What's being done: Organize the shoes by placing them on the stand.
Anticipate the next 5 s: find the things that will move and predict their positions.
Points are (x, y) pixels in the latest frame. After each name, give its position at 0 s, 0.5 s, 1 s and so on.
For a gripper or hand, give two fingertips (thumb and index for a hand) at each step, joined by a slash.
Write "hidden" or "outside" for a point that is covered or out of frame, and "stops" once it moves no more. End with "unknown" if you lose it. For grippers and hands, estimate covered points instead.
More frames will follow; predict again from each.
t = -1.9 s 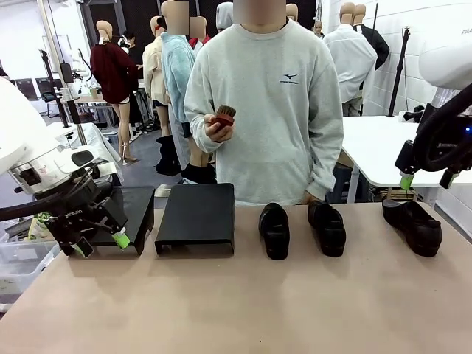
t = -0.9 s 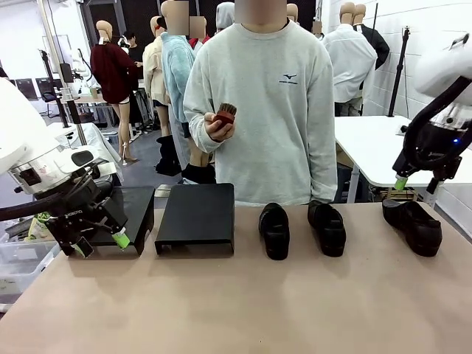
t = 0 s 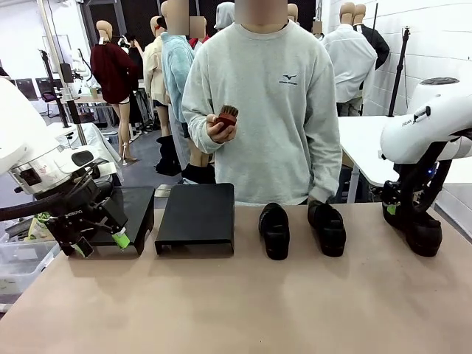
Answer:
black leather loafer: (327, 228) (327, 228) (327, 228) (323, 222) (314, 209) (288, 183) (261, 157) (259, 153) (262, 155) (263, 152) (264, 149)
red wooden shoe brush: (226, 119) (227, 121) (223, 122) (221, 123) (223, 123) (222, 122) (219, 119) (218, 120) (220, 120) (227, 119) (236, 118)
hand on the left: (216, 118)/(236, 126) (216, 121)/(236, 129) (214, 121)/(233, 130) (212, 121)/(231, 130) (213, 121)/(232, 131) (212, 120)/(231, 130) (209, 118)/(228, 128) (209, 118)/(228, 128) (210, 118)/(229, 128) (217, 113)/(236, 127) (226, 111)/(245, 126)
hand on the right: outside (305, 185)/(319, 196) (305, 203)/(339, 212) (304, 205)/(337, 212) (300, 186)/(325, 198) (285, 158)/(298, 177) (267, 135)/(273, 159) (265, 132)/(272, 156) (268, 133)/(274, 158) (274, 137)/(275, 157) (280, 140)/(274, 157)
robot's right gripper: (422, 205)/(392, 212) (421, 206)/(391, 210) (422, 207)/(393, 210) (421, 213)/(392, 215) (416, 216)/(389, 217) (411, 211)/(382, 212) (411, 217)/(381, 218) (416, 219)/(386, 220) (418, 224)/(388, 224) (412, 228)/(397, 228) (407, 229)/(406, 229)

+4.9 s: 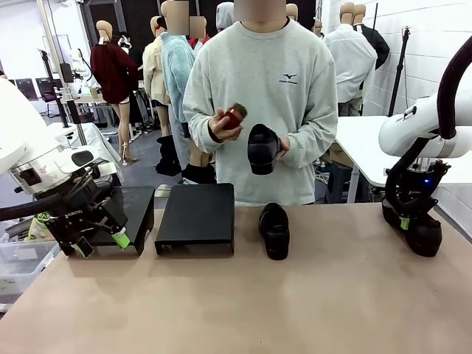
black leather shoe: (414, 226) (406, 228) (398, 230) (395, 239) (390, 244) (363, 262) (336, 287) (328, 291) stops
black leather loafer: (263, 149) (267, 150) (270, 151) (264, 146) (261, 146) (260, 142) (264, 143) (267, 143) (269, 142) (271, 142) (265, 140)
red wooden shoe brush: (233, 117) (249, 119) (265, 121) (258, 112) (262, 120) (259, 113) (263, 112) (262, 106) (259, 111) (255, 125) (237, 133)
hand on the left: (222, 110)/(242, 127) (241, 116)/(259, 122) (260, 123)/(275, 117) (247, 114)/(271, 104) (254, 121)/(274, 115) (250, 114)/(269, 104) (256, 116)/(271, 105) (255, 114)/(265, 99) (251, 117)/(260, 101) (247, 122)/(257, 112) (228, 122)/(235, 128)
hand on the right: (280, 140)/(276, 157) (282, 139)/(266, 155) (284, 138)/(257, 152) (280, 135)/(274, 153) (277, 134)/(271, 151) (276, 132)/(271, 150) (280, 132)/(260, 147) (282, 132)/(253, 146) (285, 133)/(255, 146) (287, 133)/(260, 147) (282, 131)/(276, 151)
robot's right gripper: (407, 229)/(404, 229) (407, 226)/(405, 226) (394, 223)/(392, 223) (388, 240)/(387, 240) (385, 242)/(383, 242) (351, 260)/(349, 260) (320, 293)/(318, 293) (318, 296)/(309, 296) (329, 283)/(298, 284) (334, 277)/(293, 279) (334, 277)/(293, 278)

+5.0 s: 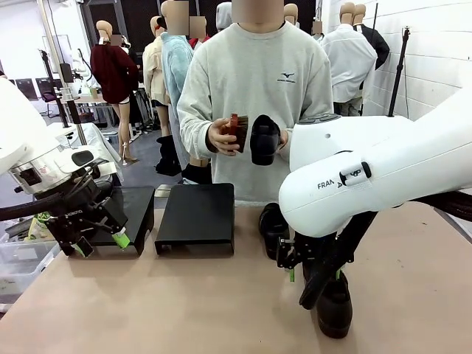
black leather loafer: (265, 140) (265, 141) (266, 142) (268, 145) (261, 144) (256, 144) (258, 146) (259, 147) (260, 148) (257, 146) (262, 147)
red wooden shoe brush: (237, 133) (243, 133) (248, 133) (255, 123) (244, 109) (255, 117) (270, 114) (269, 110) (267, 113) (266, 122) (268, 118)
hand on the left: (228, 122)/(235, 128) (234, 122)/(240, 124) (239, 122)/(245, 119) (249, 117)/(254, 111) (239, 106)/(244, 110) (245, 112)/(258, 117) (259, 110)/(277, 109) (261, 108)/(278, 108) (260, 110)/(276, 112) (253, 117)/(273, 118) (260, 115)/(276, 115)
hand on the right: (282, 131)/(276, 151) (282, 132)/(276, 151) (282, 132)/(276, 151) (283, 133)/(265, 148) (278, 132)/(262, 149) (275, 134)/(269, 152) (277, 135)/(271, 151) (278, 135)/(273, 151) outside outside (279, 133)/(274, 151)
robot's left gripper: (124, 247)/(90, 254) (124, 247)/(90, 254) (125, 247)/(92, 254) (186, 254)/(147, 259) (226, 269)/(185, 271) (232, 261)/(190, 265) (293, 276)/(248, 280) (330, 290)/(284, 290) (333, 281)/(291, 280) (329, 277)/(289, 278) (329, 289)/(289, 290)
robot's right gripper: (334, 277)/(293, 278) (344, 252)/(302, 257) (437, 235)/(388, 245) outside/(426, 245) (469, 246)/(421, 244) stops

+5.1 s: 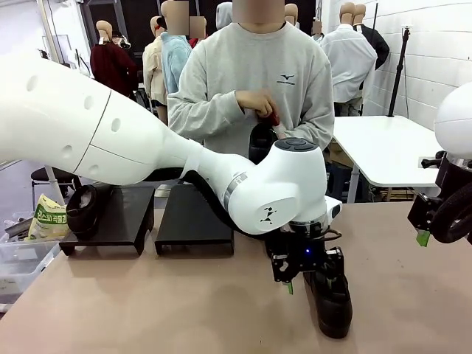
black leather shoe: (328, 291) (328, 291) (328, 291) (329, 291) (320, 286) (272, 272) (205, 276) (210, 268) (149, 218) (134, 192) (134, 187)
black leather loafer: (263, 148) (256, 139) (255, 133) (253, 128) (251, 124) (254, 122) (257, 122) (260, 125) (261, 128) (259, 128) (268, 130)
red wooden shoe brush: (269, 116) (260, 71) (240, 88) (227, 105) (234, 113) hidden (246, 162) (254, 154) (232, 151) (243, 153) (240, 153)
hand on the left: (263, 114)/(277, 114) (249, 79)/(264, 62) (231, 90)/(242, 88) (219, 99)/(228, 110) (229, 103)/(237, 113) outside (240, 157)/(247, 166) (246, 158)/(263, 164) (221, 151)/(239, 161) (234, 153)/(250, 161) (230, 152)/(247, 161)
hand on the right: (279, 133)/(274, 151) (275, 135)/(270, 150) (274, 134)/(266, 148) (274, 133)/(263, 147) outside outside (276, 129)/(257, 143) (277, 129)/(264, 146) stops
robot's left gripper: (328, 289)/(291, 291) (320, 293)/(301, 294) (312, 294)/(310, 294) (314, 294)/(313, 294) (312, 281)/(311, 281) (251, 265)/(249, 265) (183, 268)/(181, 268) (192, 267)/(190, 268) (131, 221)/(129, 221) (116, 197)/(114, 197) (110, 200)/(108, 201)

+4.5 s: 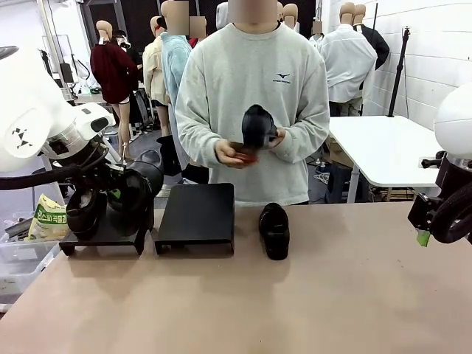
black leather shoe: (134, 192) (134, 187) (133, 182) (132, 183) (131, 189) (130, 192) (129, 195) (129, 198) (128, 202) (127, 206) (127, 206)
black leather loafer: (259, 128) (268, 130) (278, 133) (285, 136) (292, 150) (301, 177) (310, 203) (316, 220) (315, 224) (315, 227) (315, 229)
red wooden shoe brush: (243, 153) (240, 153) (238, 152) (234, 151) (233, 154) (242, 158) (250, 162) (256, 164) stops
hand on the left: (234, 153)/(250, 161) (230, 152)/(247, 161) (227, 150)/(244, 161) (223, 150)/(240, 162) (223, 151)/(238, 164) (234, 155)/(246, 167) (244, 159)/(254, 171) (250, 161)/(259, 173) stops
hand on the right: (277, 132)/(265, 147) (285, 133)/(266, 144) (294, 133)/(267, 141) (300, 134)/(269, 140) (303, 143)/(278, 151) (306, 162)/(296, 171) (308, 181)/(314, 190) (309, 194)/(324, 203) (309, 198)/(323, 206) (308, 203)/(322, 208) (311, 203)/(323, 208)
robot's left gripper: (116, 197)/(114, 197) (110, 200)/(108, 201) (110, 201)/(108, 201) (116, 189)/(115, 189) (115, 197)/(113, 198) (110, 202)/(109, 202) (113, 204)/(112, 205) (112, 207)/(110, 207) (118, 207)/(102, 208) (121, 190)/(92, 192) (119, 184)/(87, 187)

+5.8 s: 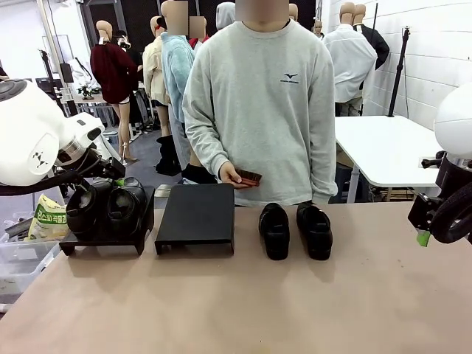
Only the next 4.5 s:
red wooden shoe brush: (247, 178) (247, 178) (242, 181) (221, 187) hidden hidden hidden hidden hidden hidden
hand on the left: (240, 180)/(250, 186) (240, 180)/(251, 186) (235, 181)/(244, 189) (212, 184)/(218, 194) outside outside outside outside outside outside
hand on the right: outside outside outside outside (302, 203)/(311, 211) (294, 202)/(302, 210) (287, 202)/(294, 210) (300, 202)/(308, 210) outside outside
robot's left gripper: (121, 185)/(89, 188) (133, 163)/(99, 164) (155, 229)/(124, 228) (162, 250)/(131, 245) stops
robot's right gripper: outside/(423, 243) outside/(423, 243) outside/(423, 243) outside/(423, 243) outside/(423, 243) (410, 217)/(371, 219) (327, 196)/(298, 198) (291, 202)/(264, 201) (287, 203)/(260, 201) (283, 209)/(255, 206)

